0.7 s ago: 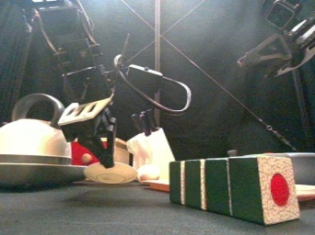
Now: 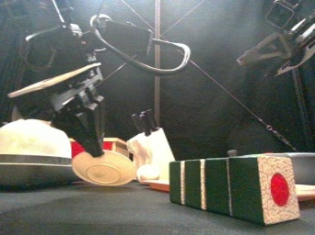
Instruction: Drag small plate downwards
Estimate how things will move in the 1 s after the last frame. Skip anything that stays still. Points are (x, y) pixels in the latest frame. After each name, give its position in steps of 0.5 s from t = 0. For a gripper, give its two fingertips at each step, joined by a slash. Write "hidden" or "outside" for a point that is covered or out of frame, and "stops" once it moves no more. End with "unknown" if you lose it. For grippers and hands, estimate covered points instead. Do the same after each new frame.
small cream plate: (104, 168) (89, 176) (87, 183)
left gripper: (95, 157)/(101, 155) (76, 172)/(84, 170) (72, 180)/(82, 177)

